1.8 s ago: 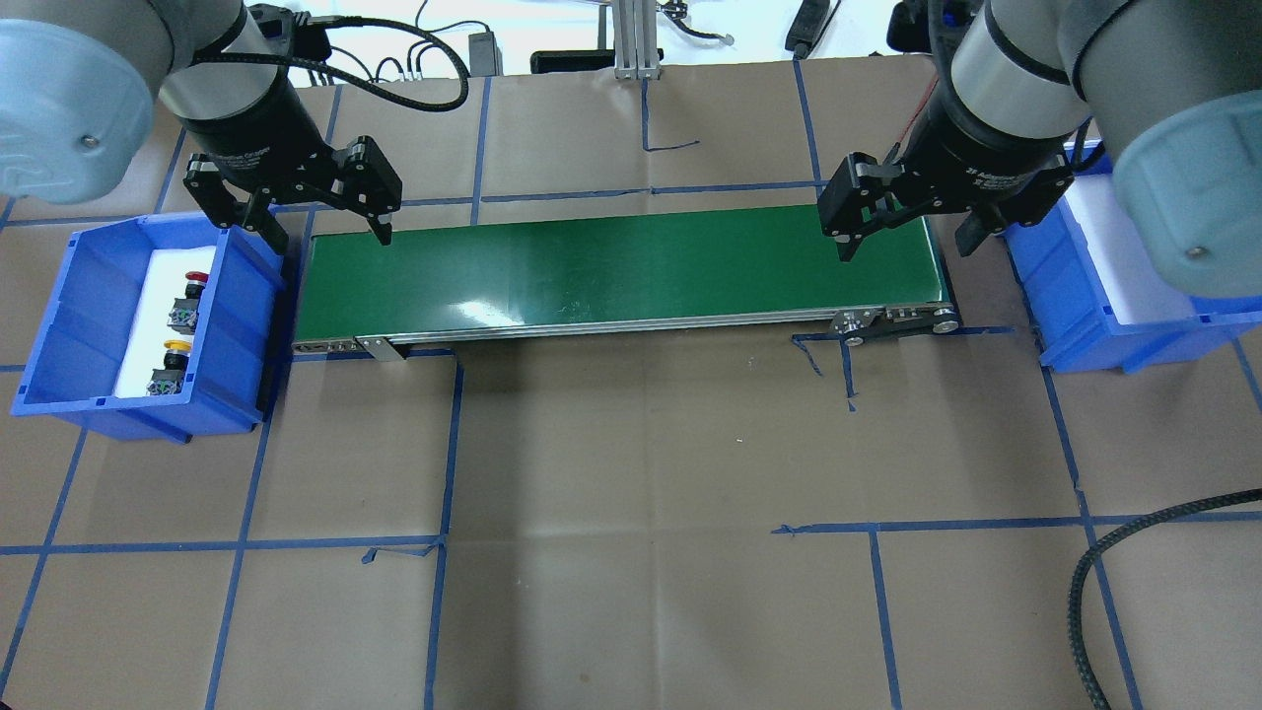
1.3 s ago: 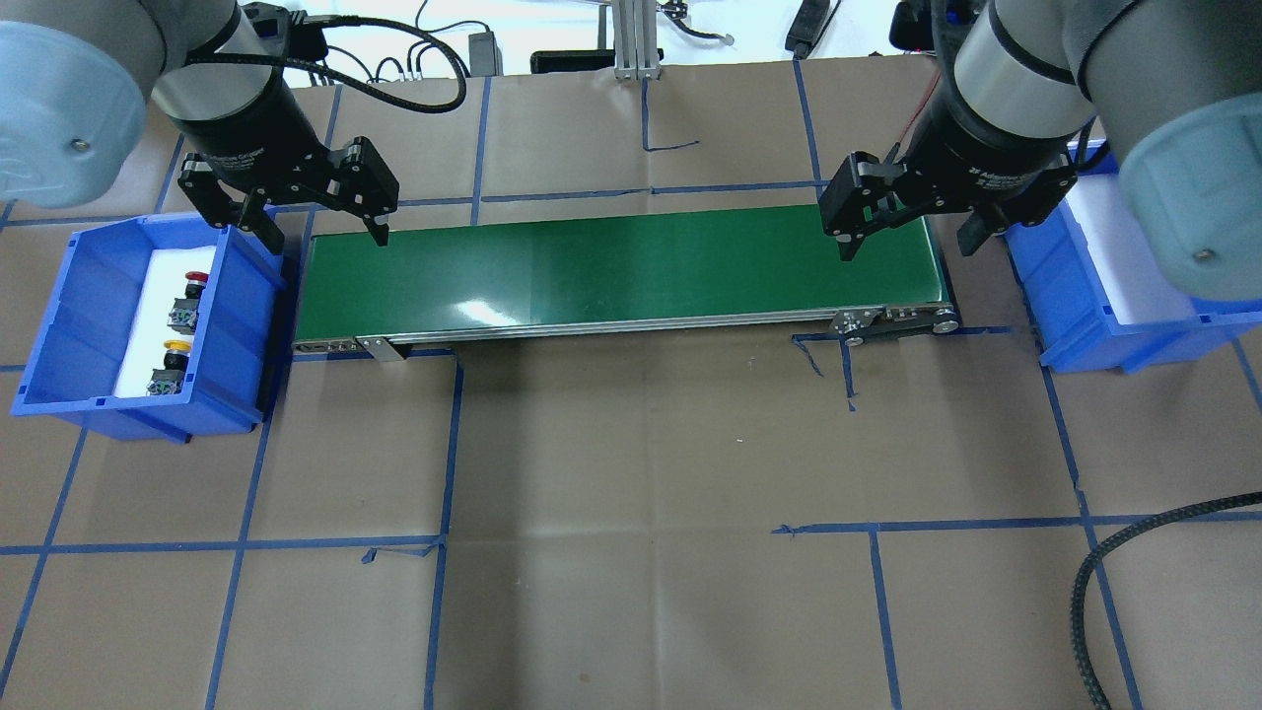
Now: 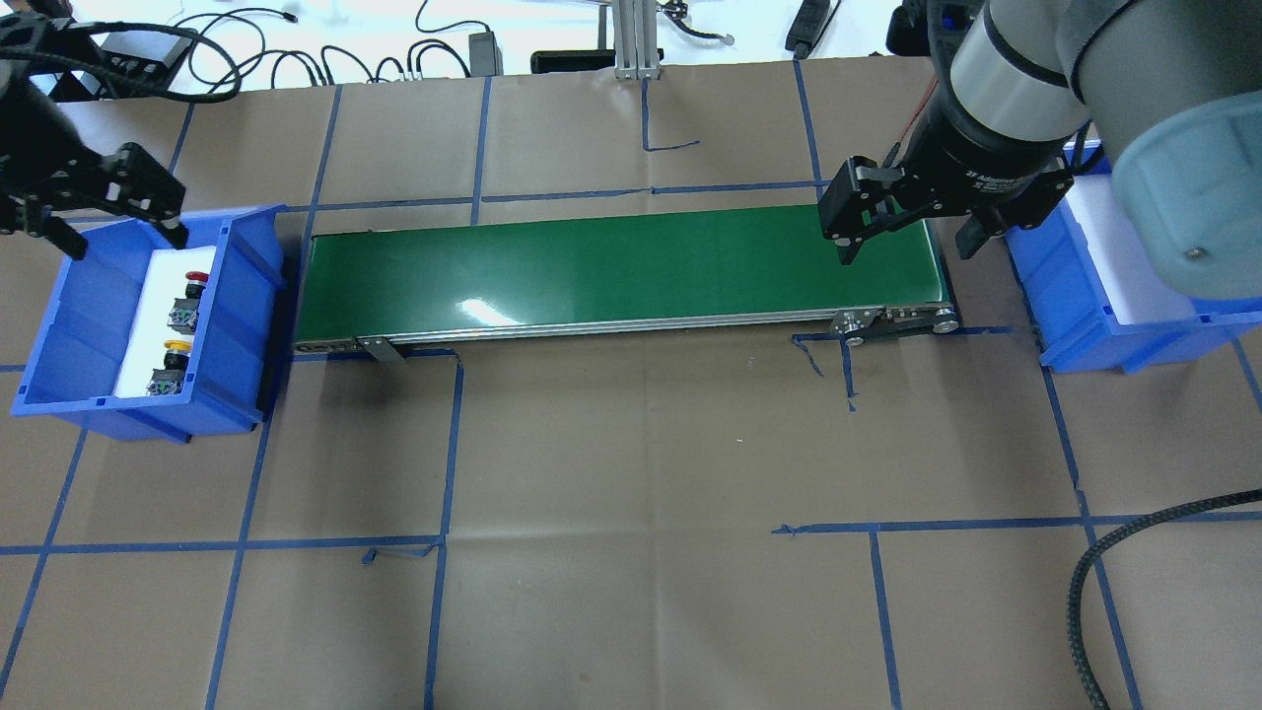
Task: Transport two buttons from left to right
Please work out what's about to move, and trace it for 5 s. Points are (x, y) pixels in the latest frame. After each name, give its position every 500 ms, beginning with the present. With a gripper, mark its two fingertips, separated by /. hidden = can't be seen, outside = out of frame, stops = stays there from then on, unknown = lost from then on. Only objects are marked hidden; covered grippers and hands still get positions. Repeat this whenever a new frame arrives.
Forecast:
yellow-capped push button: (172, 367) (172, 367) (172, 367) (172, 367) (172, 367) (172, 367) (172, 367) (157, 357) (112, 324) (67, 291) (70, 260)
robot's left gripper: (93, 251)/(187, 241) outside/(60, 299) (4, 336)/(87, 325) (53, 356)/(130, 349) (104, 368)/(174, 367) (135, 371)/(201, 371) (145, 372)/(207, 372) (159, 365)/(188, 364) (118, 335)/(150, 334) (36, 287)/(72, 285) (49, 249)/(86, 246)

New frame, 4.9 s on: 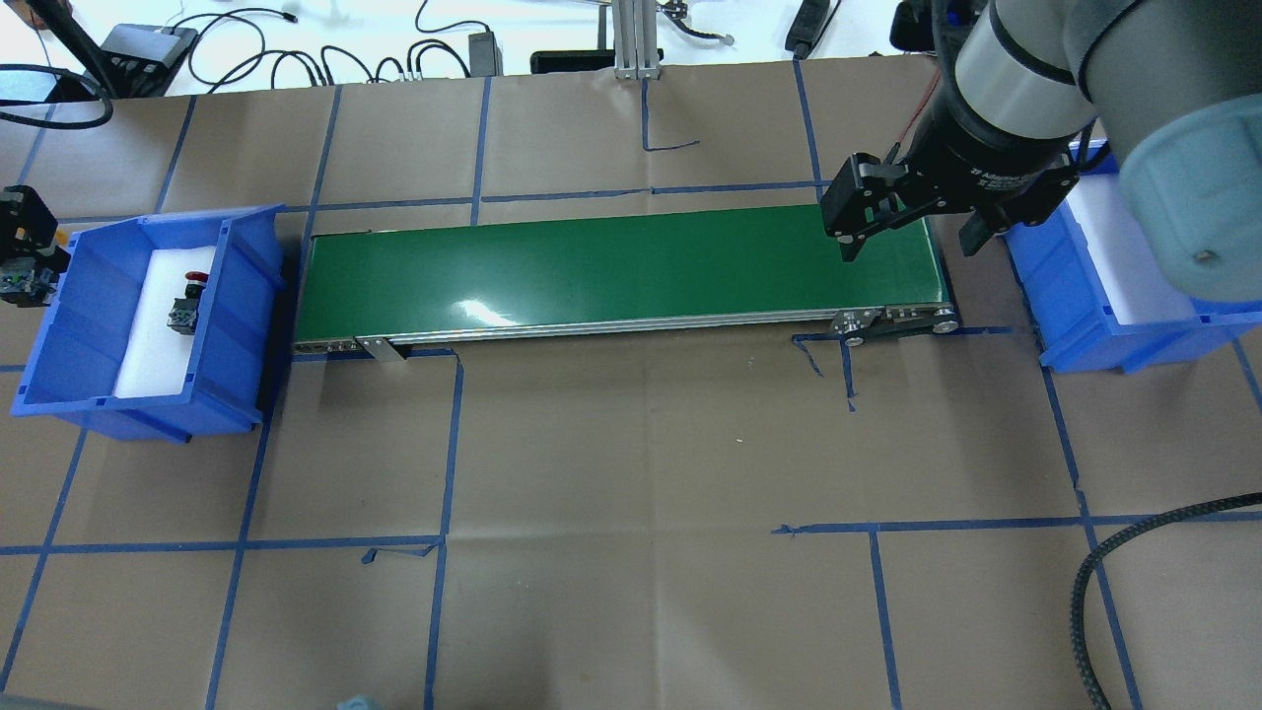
yellow-capped push button: (34, 266) (180, 241) (322, 218) (366, 243) (390, 271) (400, 276) (419, 275) (438, 275) (456, 273) (473, 272) (488, 271)
robot's left gripper: (31, 262)/(68, 258) (168, 219)/(204, 216) (307, 218)/(342, 215) (361, 250)/(392, 247) (378, 273)/(408, 270) (371, 271)/(414, 266) (323, 233)/(398, 225) (271, 212)/(358, 202) (218, 205)/(306, 195) (97, 217)/(183, 208) (56, 231)/(135, 226)

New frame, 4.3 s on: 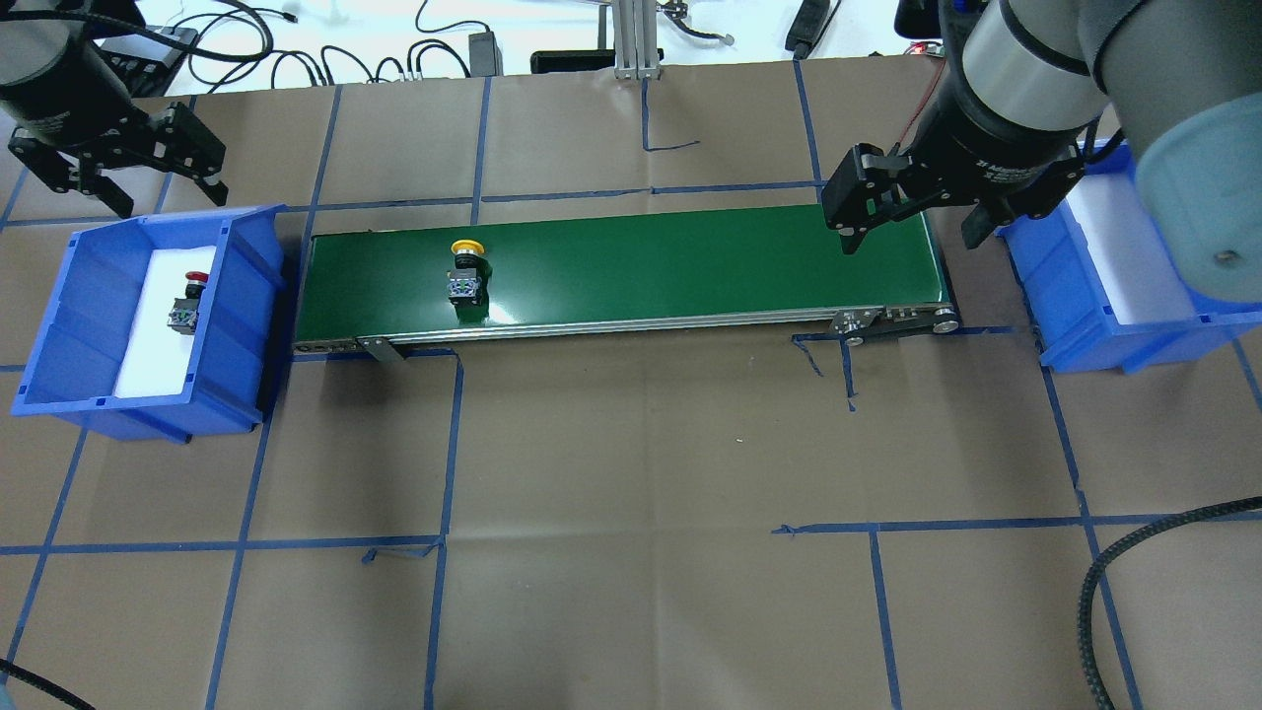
yellow-capped push button: (467, 272) (482, 271) (497, 270) (513, 269) (528, 268) (546, 267) (563, 267) (580, 266) (596, 265) (612, 264) (626, 262)
red-capped push button: (189, 302) (189, 302) (189, 302) (189, 302) (189, 302) (189, 302) (189, 302) (165, 279) (124, 240) (83, 201) (140, 184)
robot's left gripper: (136, 210)/(223, 199) (56, 229)/(138, 223) (86, 238)/(159, 234) (117, 251)/(185, 249) (139, 286)/(204, 283) (156, 304)/(220, 301) (161, 299)/(212, 297) (165, 285)/(193, 284) (104, 237)/(135, 235) (53, 195)/(86, 193) (137, 178)/(171, 176)

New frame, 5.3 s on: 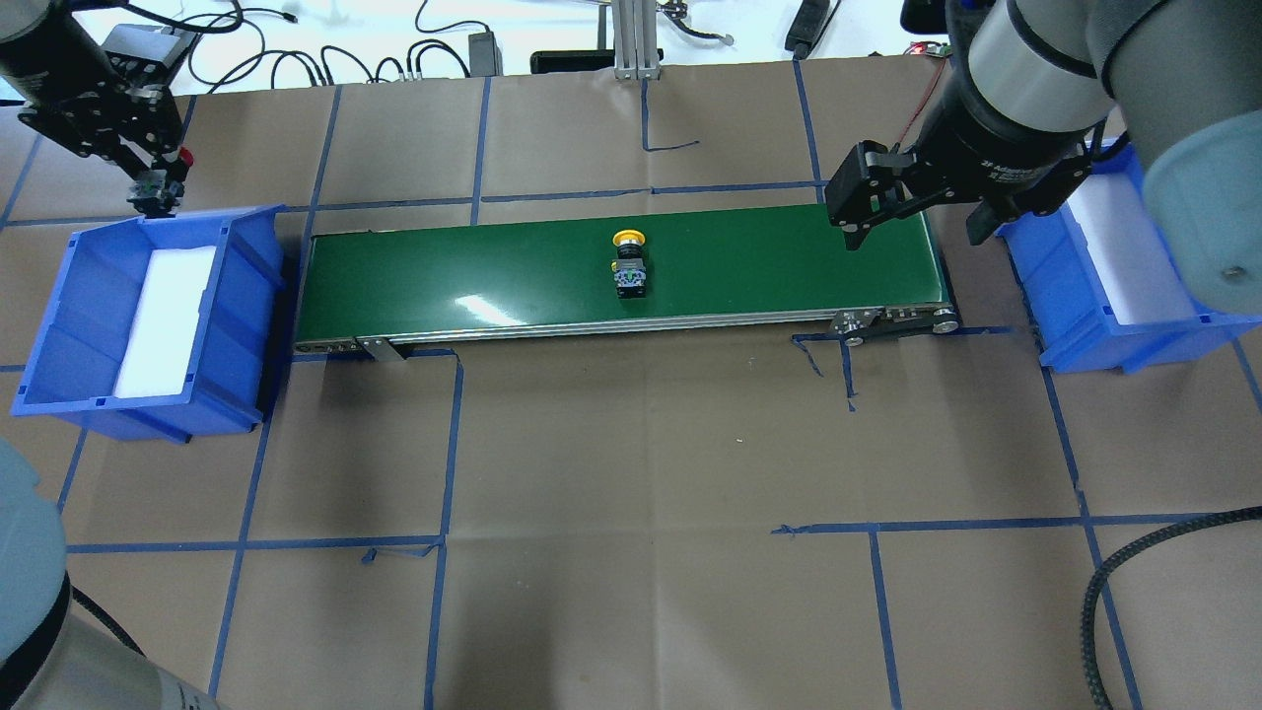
yellow-capped push button: (629, 262) (646, 261) (663, 260) (681, 259) (698, 258) (712, 257) (721, 256) (737, 256) (755, 255) (772, 254) (789, 252)
red-capped push button: (162, 181) (251, 206) (305, 228) (335, 250) (364, 271) (378, 272) (389, 272) (403, 272) (419, 272) (437, 271) (454, 270)
robot's left gripper: (207, 179)/(241, 176) (272, 212)/(305, 210) (312, 248)/(342, 246) (341, 268)/(370, 266) (331, 262)/(376, 259) (281, 216)/(356, 211) (230, 189)/(320, 180) (274, 205)/(367, 195) stops
robot's right gripper: (855, 237)/(968, 232) (855, 237)/(967, 232) (855, 238)/(967, 233) (855, 239)/(967, 234) (855, 240)/(967, 235) (854, 240)/(966, 235) (846, 243)/(955, 239) (823, 218)/(919, 214) (807, 224)/(894, 221) (789, 217)/(868, 218) (771, 214)/(845, 217)

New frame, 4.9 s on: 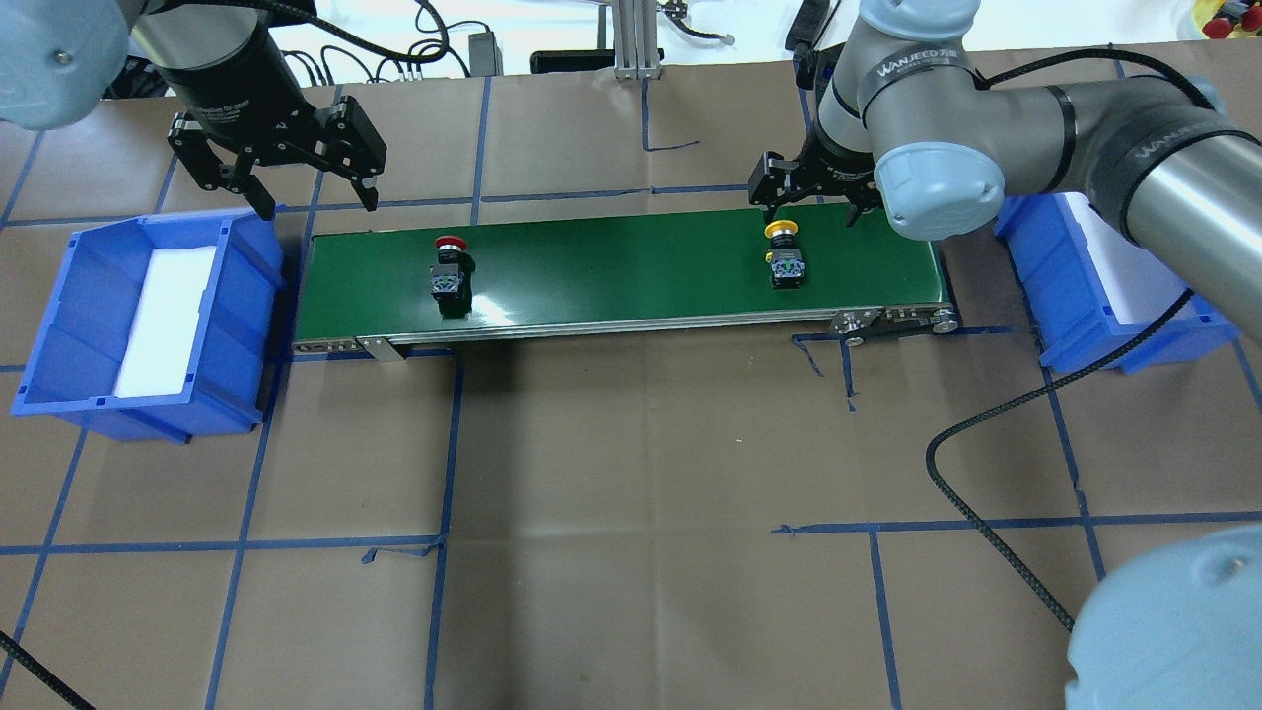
yellow-capped push button: (785, 252) (803, 251) (815, 250) (833, 230) (944, 181) (1136, 148) (1149, 213) (1145, 267) (1140, 289) (1135, 294) (1124, 291)
red-capped push button: (450, 270) (466, 269) (483, 267) (497, 266) (513, 266) (532, 264) (550, 263) (566, 261) (582, 260) (595, 259) (612, 258)
robot's right gripper: (775, 214)/(849, 217) (767, 234)/(838, 236) (785, 255)/(832, 254) (814, 240)/(845, 238) (946, 144)/(982, 141) (1117, 143)/(1152, 138) (1132, 206)/(1164, 199) (1119, 266)/(1149, 259) (1120, 293)/(1149, 287) (1110, 297)/(1139, 291) (1089, 268)/(1154, 256)

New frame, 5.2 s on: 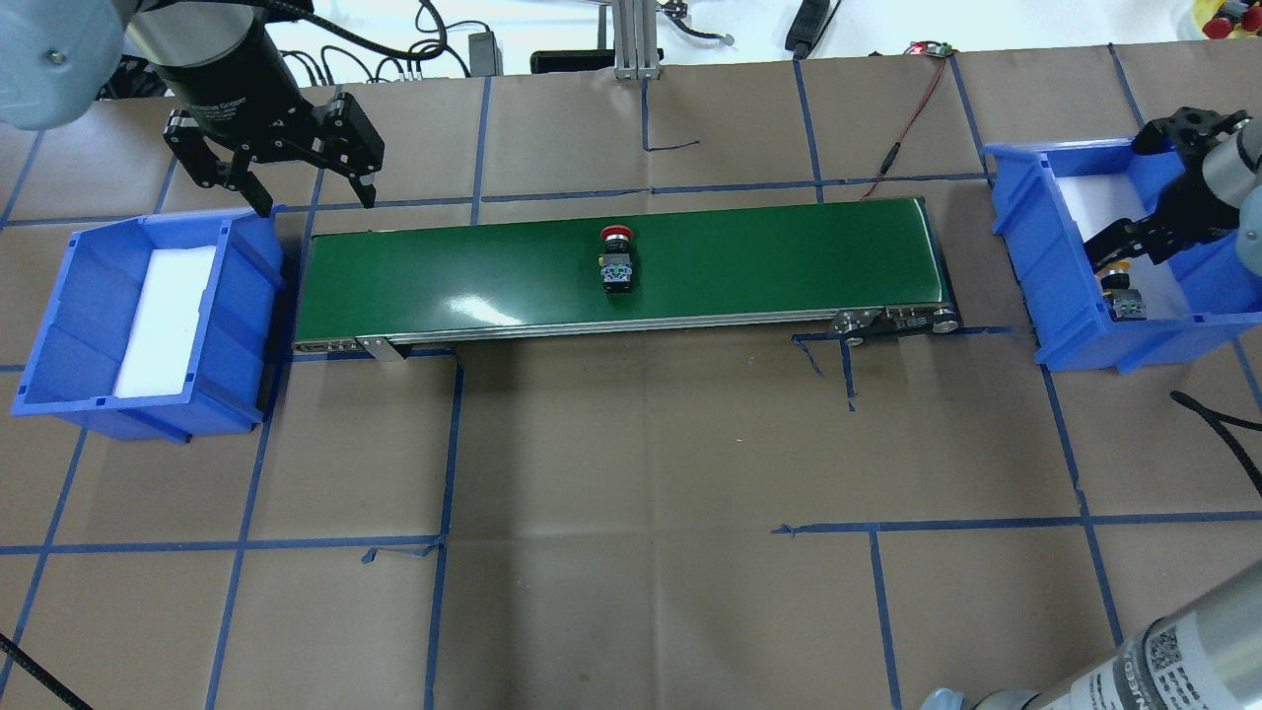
red-capped push button: (617, 258) (633, 257) (651, 256) (676, 254) (692, 252) (710, 252) (729, 251) (750, 248) (760, 248) (777, 247) (804, 247)
robot's right gripper: (1103, 247)/(1172, 233) (1153, 182)/(1233, 164) (1024, 122)/(1110, 118) (777, 146)/(862, 151) (733, 168)/(814, 168) (754, 170)/(834, 171) (777, 166)/(857, 170) (778, 175)/(858, 179) (769, 208)/(844, 213) (763, 229)/(834, 234) (768, 252)/(826, 255)

